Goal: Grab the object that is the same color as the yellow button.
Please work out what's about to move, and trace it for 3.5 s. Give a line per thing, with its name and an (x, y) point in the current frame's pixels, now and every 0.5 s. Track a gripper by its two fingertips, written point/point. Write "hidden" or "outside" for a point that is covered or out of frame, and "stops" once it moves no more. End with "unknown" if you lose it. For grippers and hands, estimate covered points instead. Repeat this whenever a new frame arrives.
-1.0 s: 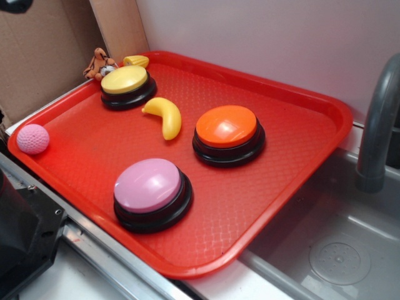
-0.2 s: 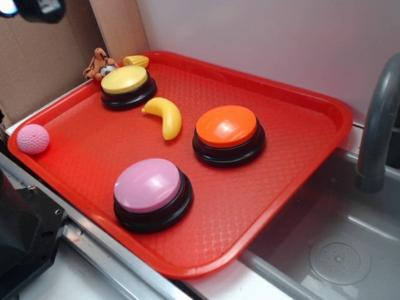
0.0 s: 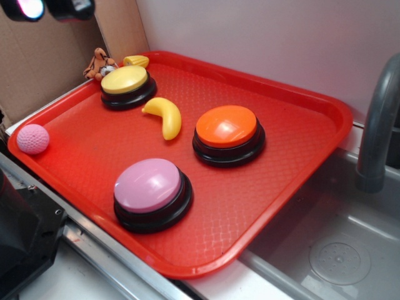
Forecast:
yellow toy banana: (166, 115) (166, 115) (166, 115) (166, 115) (164, 113) (161, 110) (133, 82) (105, 55)
robot's right gripper: (43, 26)/(83, 24) (93, 45)/(142, 35) (133, 84)/(180, 71) (155, 118)/(199, 105) (164, 129)/(200, 117) (160, 127)/(188, 122) (137, 79)/(165, 80) (110, 63)/(132, 67)

